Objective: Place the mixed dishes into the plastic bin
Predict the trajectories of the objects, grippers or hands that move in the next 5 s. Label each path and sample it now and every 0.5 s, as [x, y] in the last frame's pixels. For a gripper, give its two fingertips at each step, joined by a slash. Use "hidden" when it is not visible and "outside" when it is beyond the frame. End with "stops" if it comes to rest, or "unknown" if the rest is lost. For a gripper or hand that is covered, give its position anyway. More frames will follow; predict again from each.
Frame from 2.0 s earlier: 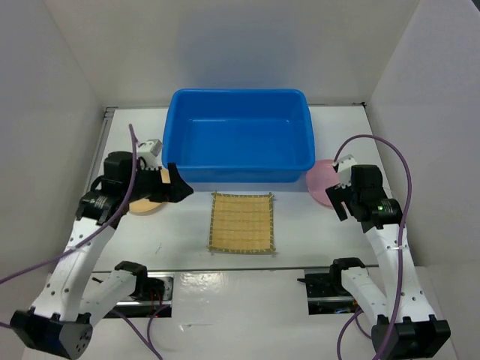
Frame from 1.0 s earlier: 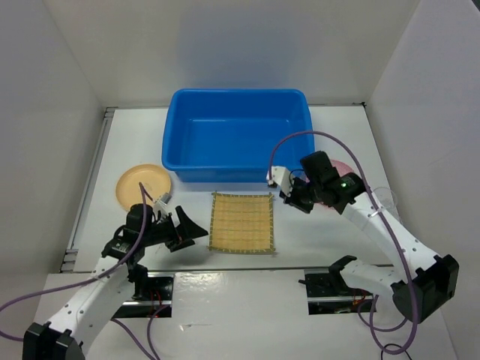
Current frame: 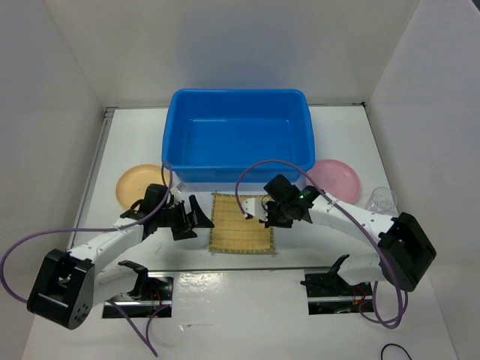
woven bamboo mat: [241, 223] [241, 223] [238, 222] [235, 221] [240, 226] [229, 215] [254, 145] [257, 128] [262, 144] stops
robot's left gripper: [197, 235]/[213, 225] [202, 233]/[219, 225] [211, 233]/[227, 226] [222, 235]/[231, 231] [226, 242]/[231, 241] [212, 225]/[216, 224] [242, 118]/[242, 118] [241, 109]/[241, 108] [239, 142]/[240, 141] [223, 139]/[240, 123] [104, 153]/[121, 127]
robot's right gripper: [275, 222]/[275, 222] [271, 224]/[271, 224] [268, 223]/[268, 223] [265, 224]/[265, 224] [270, 231]/[270, 231] [289, 188]/[289, 188] [335, 187]/[335, 187] [345, 183]/[345, 183] [346, 182]/[346, 182] [345, 181]/[345, 181] [326, 186]/[348, 178]

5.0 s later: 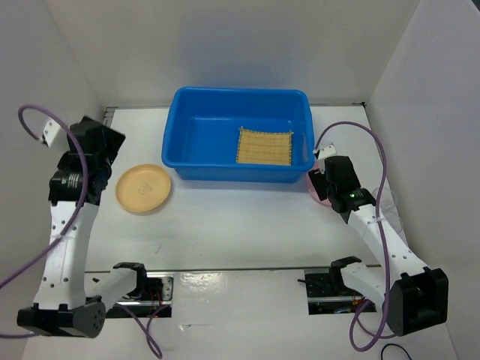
yellow plate: [143, 188] [143, 188] [143, 187] [141, 168] [130, 53] [247, 101] [261, 145] stops
robot's left gripper: [102, 159]/[117, 133] [129, 216]/[132, 191] [140, 220]/[142, 204] [131, 193]/[131, 193] [128, 79]/[128, 79] [228, 119]/[228, 119] [239, 157]/[240, 156] [224, 145]/[245, 136] [181, 115]/[211, 107] [166, 159]/[194, 151] [165, 165]/[193, 156]
robot's right gripper: [326, 187]/[347, 179] [322, 197]/[344, 187] [322, 195]/[345, 185] [322, 195]/[345, 185] [322, 195]/[345, 185] [323, 194]/[347, 184] [323, 194]/[348, 184] [321, 200]/[344, 187] [327, 227]/[336, 205] [328, 226]/[336, 204] [327, 219]/[334, 197]

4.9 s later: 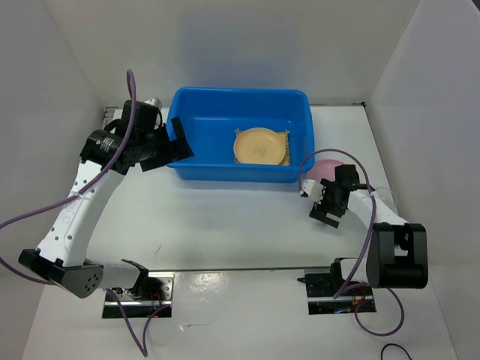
pink plate: [333, 183] [335, 181] [336, 174] [338, 137] [254, 121] [253, 134] [258, 147] stops
robot's left gripper: [165, 162]/[192, 153] [169, 175]/[195, 165] [170, 175]/[196, 165] [171, 176]/[195, 165] [165, 177]/[189, 166] [152, 201]/[176, 187] [153, 202]/[177, 188] [166, 193]/[189, 181] [174, 175]/[197, 166] [175, 178]/[197, 168] [163, 175]/[185, 163]
robot's right gripper: [327, 221]/[334, 200] [329, 207]/[332, 198] [333, 201]/[333, 200] [332, 162]/[332, 162] [259, 144]/[259, 144] [255, 156]/[255, 156] [255, 150]/[265, 129] [350, 168]/[373, 157] [364, 200]/[387, 194] [373, 201]/[373, 201] [296, 69]/[296, 69]

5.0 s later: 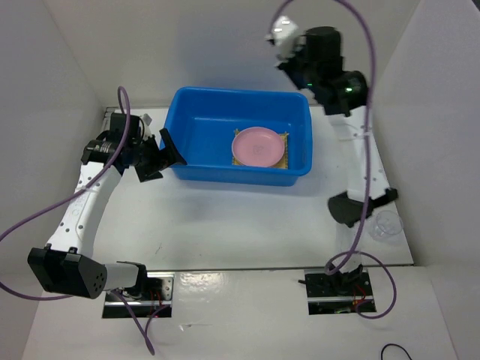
clear plastic cup: [385, 226] [385, 226] [385, 226] [385, 226] hidden hidden hidden hidden [249, 97] [226, 124] [216, 137]
robot's left gripper: [163, 175]/[185, 163] [156, 195]/[178, 182] [156, 205]/[178, 189] [159, 205]/[180, 190] [163, 201]/[184, 188] [171, 203]/[191, 190] [171, 201]/[191, 188] [167, 199]/[188, 187] [164, 207]/[183, 193] [163, 219]/[181, 202] [162, 226]/[179, 208]
robot's right gripper: [296, 69]/[296, 69] [209, 149]/[209, 149] [209, 163]/[210, 156] [213, 119]/[231, 96] [325, 170]/[350, 153] [362, 227]/[390, 218] [372, 225]/[383, 221] [367, 144]/[367, 144] [252, 101]/[252, 101] [221, 133]/[221, 133] [218, 142]/[220, 140]

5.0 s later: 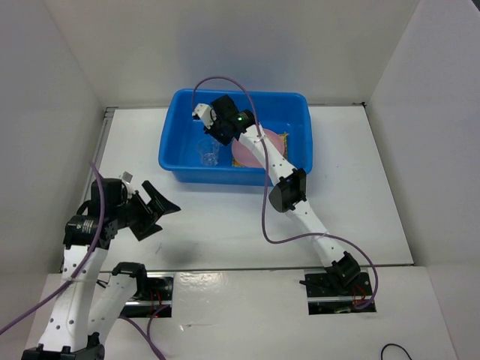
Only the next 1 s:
robot's left gripper: [162, 226]/[179, 208] [158, 221]/[177, 203] [139, 183]/[162, 174]
robot's right gripper: [218, 142]/[220, 140] [209, 119]/[226, 102] [253, 108]/[276, 90]

